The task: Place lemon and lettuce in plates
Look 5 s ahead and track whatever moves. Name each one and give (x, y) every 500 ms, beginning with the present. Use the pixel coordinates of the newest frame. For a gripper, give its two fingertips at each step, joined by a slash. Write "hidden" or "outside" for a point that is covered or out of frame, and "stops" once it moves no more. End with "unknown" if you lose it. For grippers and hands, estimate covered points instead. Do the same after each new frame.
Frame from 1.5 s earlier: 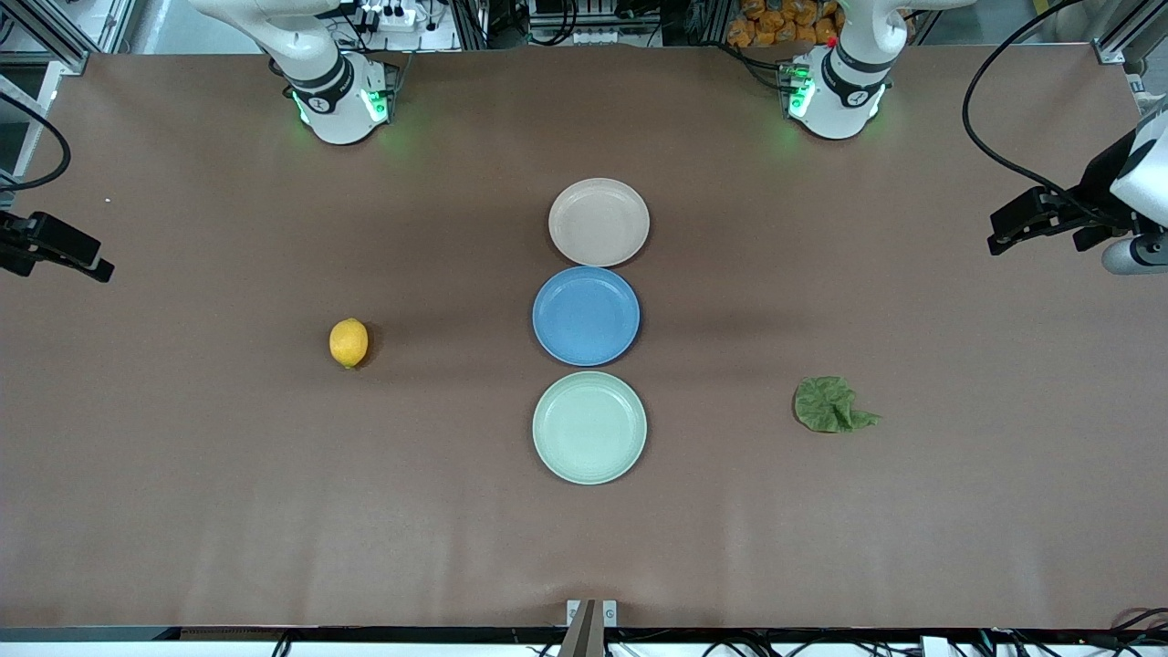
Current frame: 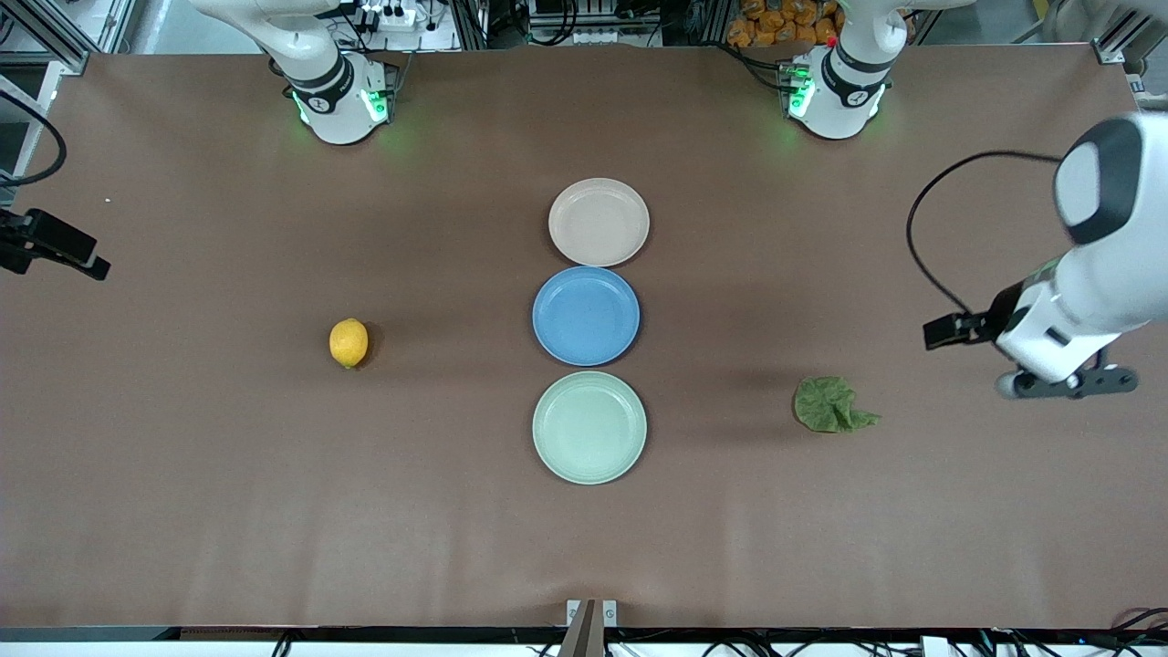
yellow lemon: (349, 343) (349, 343) (349, 343) (349, 343) (349, 343) (348, 343) (347, 342) (362, 335) (413, 314) (468, 286) (532, 247)
green lettuce leaf: (832, 405) (832, 405) (832, 405) (832, 405) (832, 405) (836, 405) hidden hidden hidden (595, 421) (591, 420)
robot's left gripper: (931, 343)/(996, 339) (887, 388)/(945, 385) (837, 408)/(887, 407) (815, 412)/(862, 410) (824, 416)/(848, 414) (827, 418)/(829, 418) (768, 415)/(770, 416) (685, 414)/(687, 414) (616, 427)/(618, 428) (584, 425)/(604, 426) (607, 431)/(655, 429)
robot's right gripper: (30, 267)/(104, 273) (91, 295)/(156, 300) (214, 329)/(270, 332) (283, 358)/(331, 361) (303, 353)/(349, 357) (324, 348)/(367, 353) (334, 349)/(363, 351) (333, 345)/(362, 347) (367, 333)/(395, 336) (470, 292)/(499, 298) (531, 252)/(560, 259)

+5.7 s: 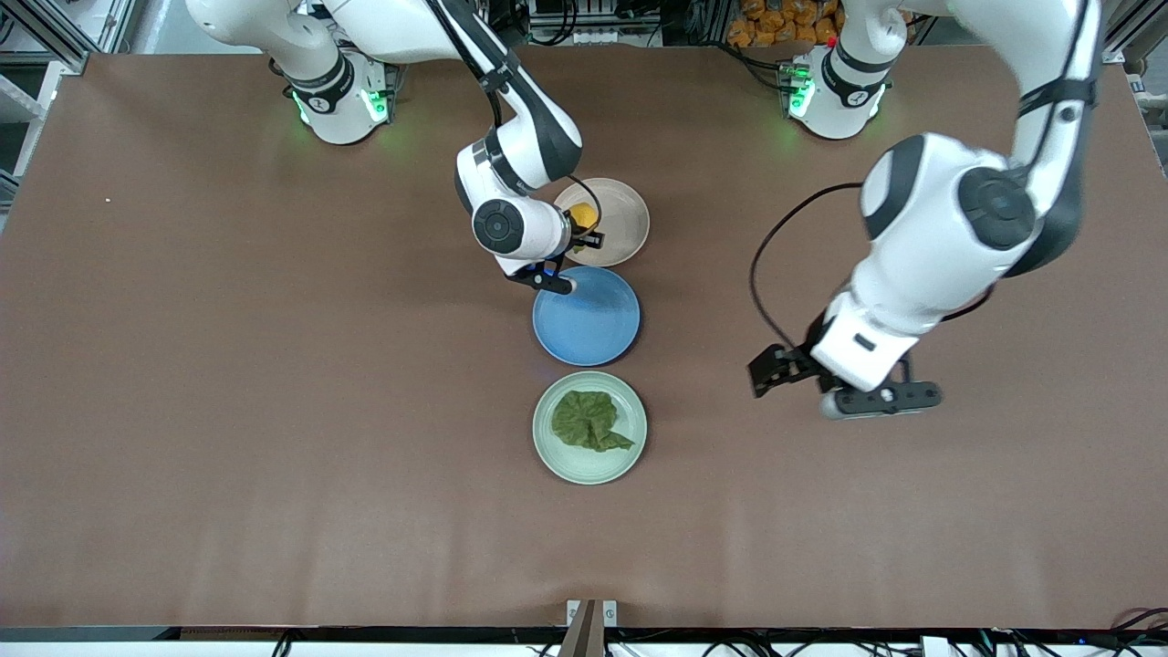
robot's left gripper: (761, 390)/(821, 385) (863, 346)/(931, 344) (918, 299)/(992, 294) (970, 274)/(1046, 263) (998, 269)/(1074, 256) (997, 264)/(1073, 251) (989, 248)/(1068, 245) (982, 244)/(1062, 241) stops
robot's right gripper: (566, 230)/(594, 237) (571, 223)/(604, 229) (565, 234)/(609, 243) (474, 283)/(527, 290) (333, 331)/(394, 341) (202, 312)/(268, 324) (95, 282)/(165, 293) (77, 276)/(144, 283) (67, 267)/(136, 271) (51, 247)/(126, 252) (48, 245)/(120, 253)

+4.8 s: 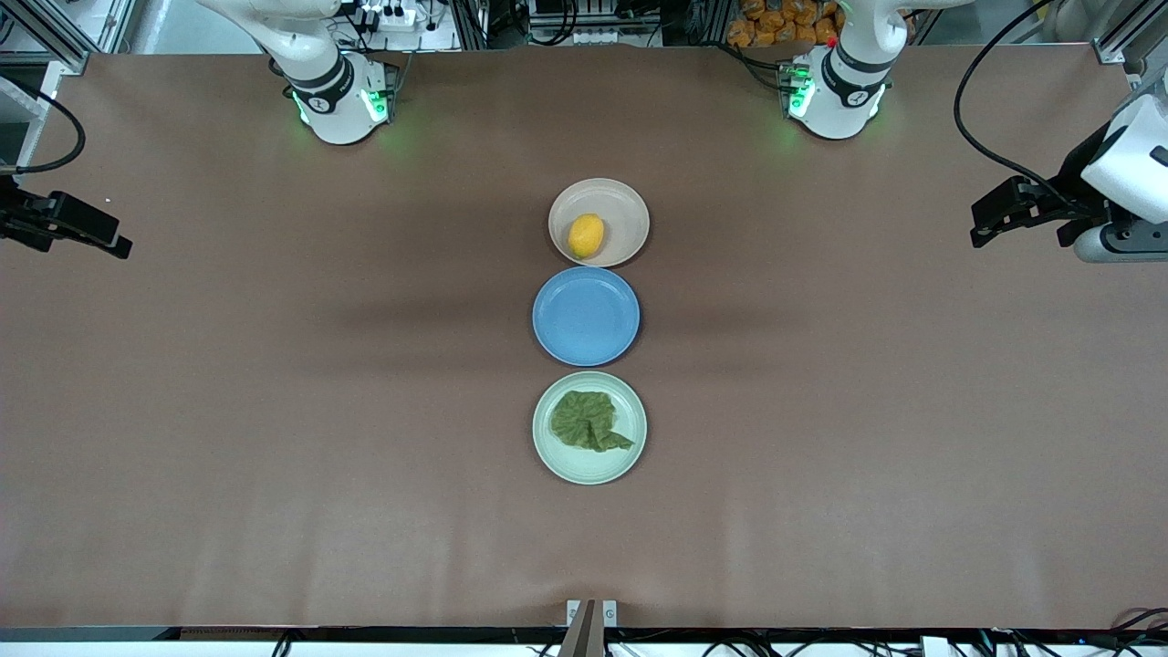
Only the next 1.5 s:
robot's right gripper: (54, 245)/(127, 251) (52, 246)/(122, 255) (53, 259)/(125, 267) (40, 274)/(113, 282)

